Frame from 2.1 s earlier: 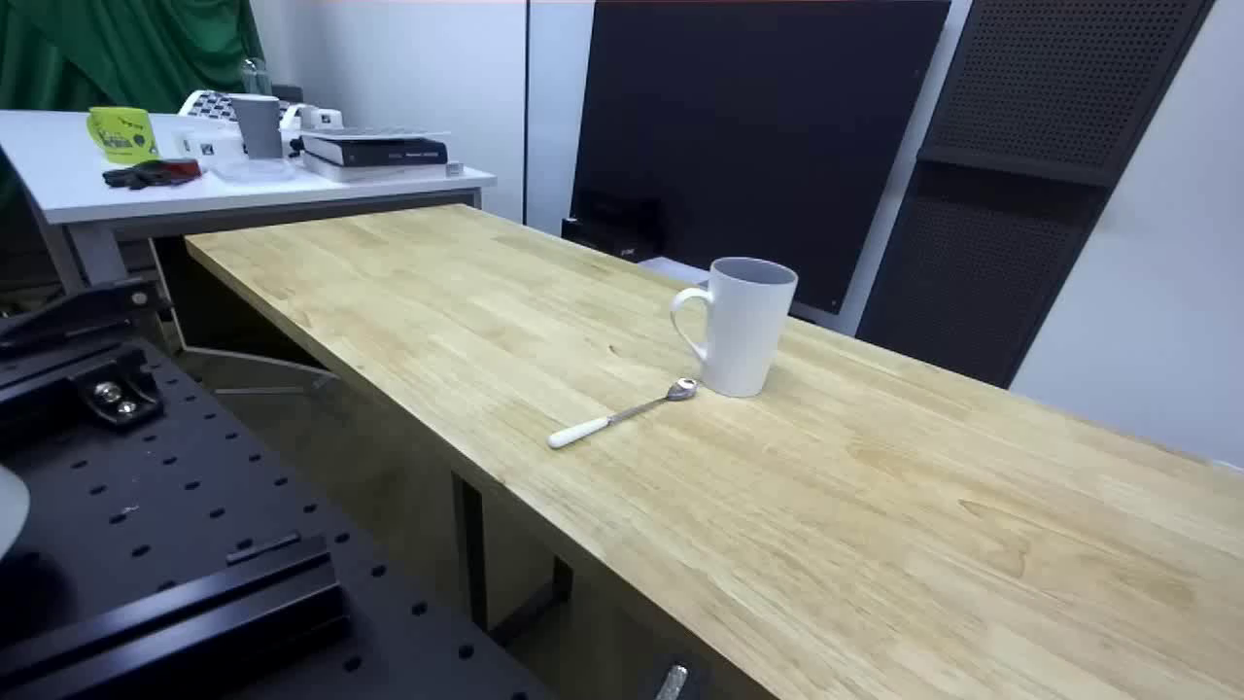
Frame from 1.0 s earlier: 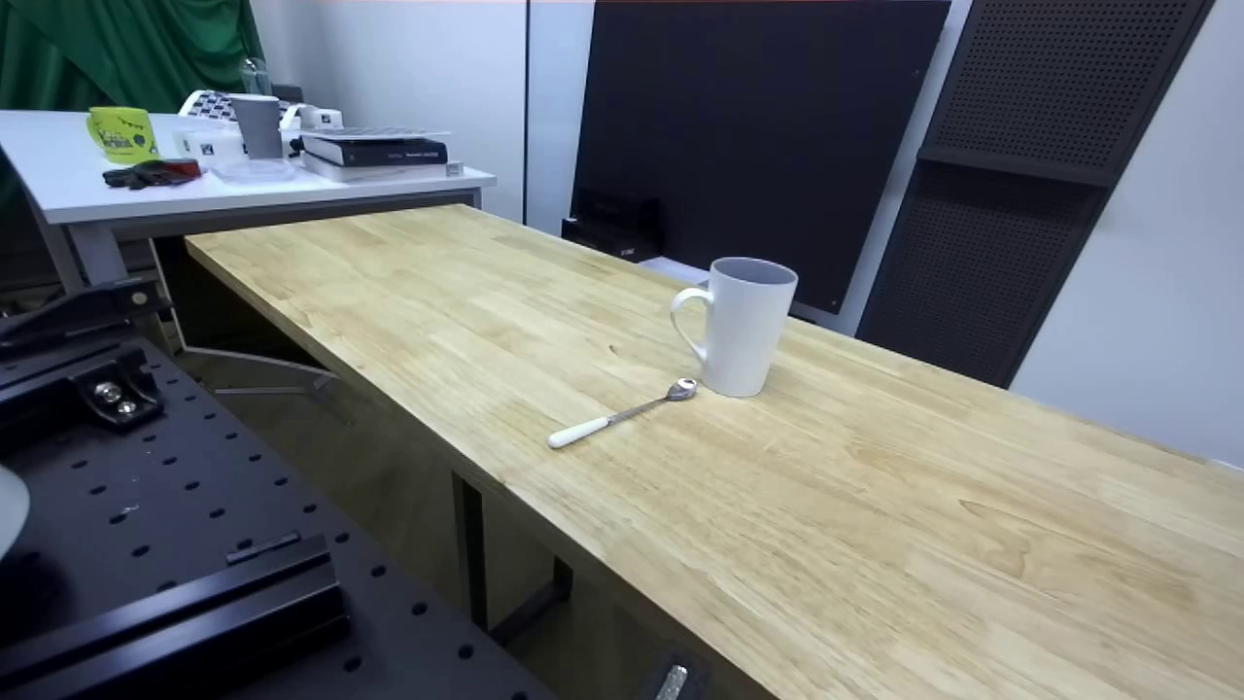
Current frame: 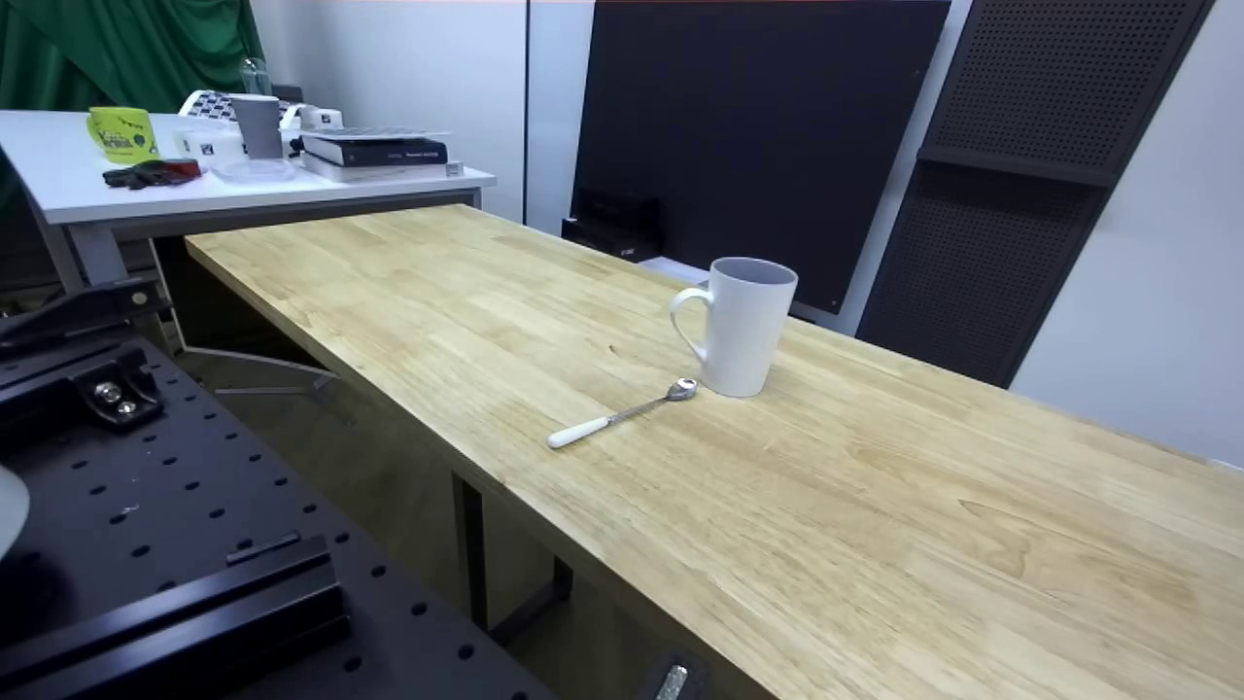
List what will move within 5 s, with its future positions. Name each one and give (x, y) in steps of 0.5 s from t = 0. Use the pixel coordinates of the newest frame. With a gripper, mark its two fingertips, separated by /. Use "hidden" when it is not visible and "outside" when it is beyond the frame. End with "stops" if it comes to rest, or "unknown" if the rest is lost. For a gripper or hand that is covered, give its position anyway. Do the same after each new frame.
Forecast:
black robot gripper: outside outside (542, 206)/(628, 237) (545, 224)/(630, 256) (550, 245)/(633, 279) (558, 291)/(634, 331) (548, 343)/(619, 388) (550, 367)/(614, 411) (549, 381)/(611, 427) stops

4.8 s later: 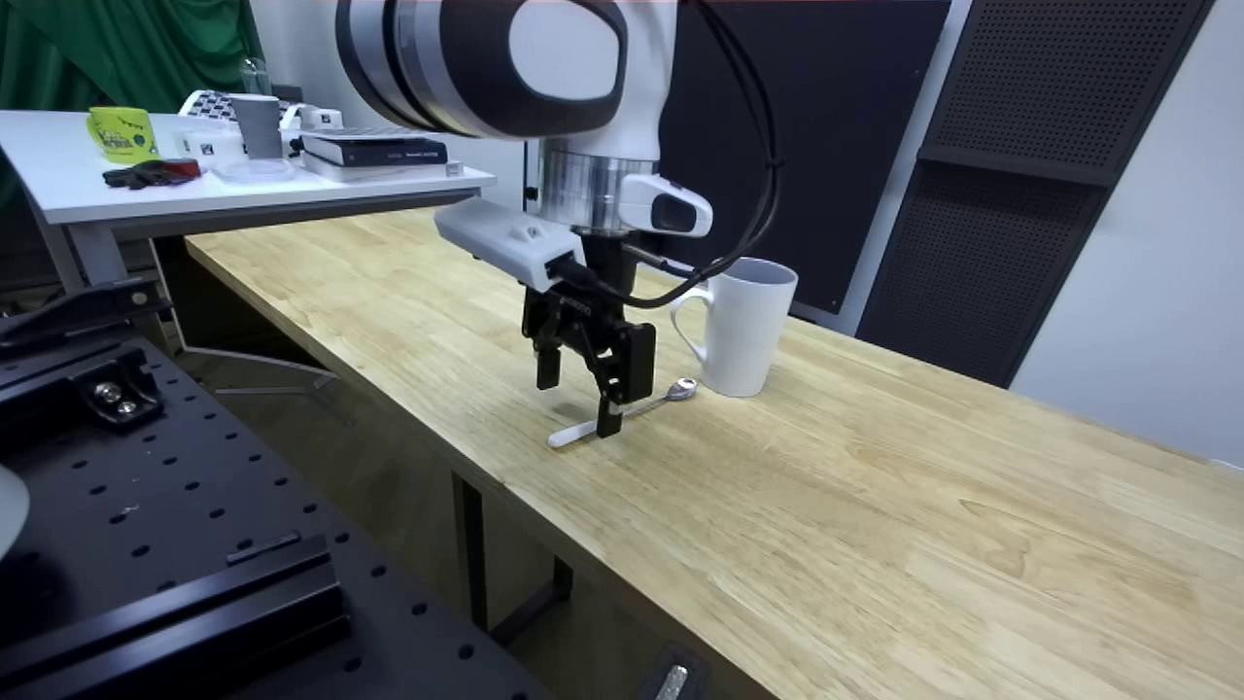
white-handled metal spoon: (622, 414) (622, 414) (622, 414) (622, 410) (624, 398) (625, 385) (624, 339) (620, 265) (640, 202) (691, 161) (703, 181)
black robot gripper: (546, 387)/(608, 434) (544, 391)/(605, 439) (550, 403)/(595, 442) (558, 409)/(590, 438) (569, 400)/(592, 420) (580, 391)/(594, 403) (584, 336)/(593, 344) (581, 240)/(589, 248) (604, 166)/(612, 174) (664, 128)/(672, 137) (678, 146)/(685, 156)

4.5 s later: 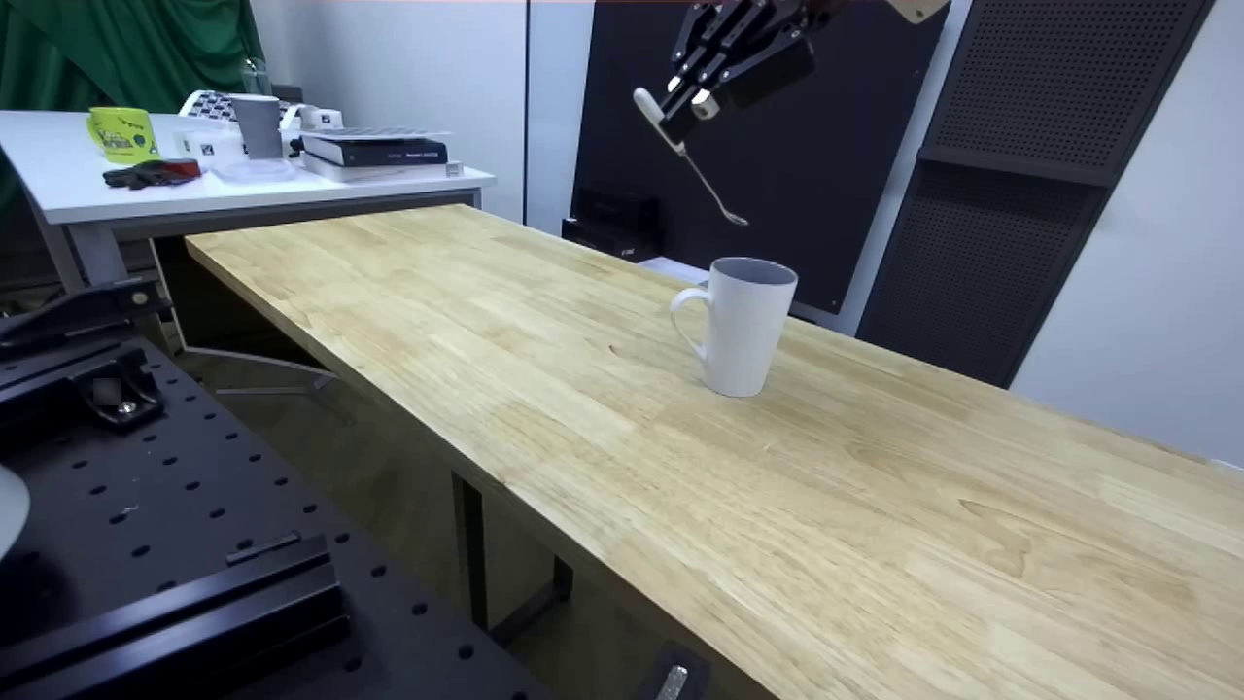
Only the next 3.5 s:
white-handled metal spoon: (690, 159) (702, 179) (714, 199) (725, 219) (724, 244) (724, 267) (740, 278) (755, 289)
black robot gripper: (663, 126)/(671, 136) (677, 144)/(684, 155) (691, 162)/(697, 173) (704, 181)/(710, 192) (704, 206)/(711, 217) (702, 228)/(712, 241) (681, 203)/(714, 233) (660, 179)/(717, 226)

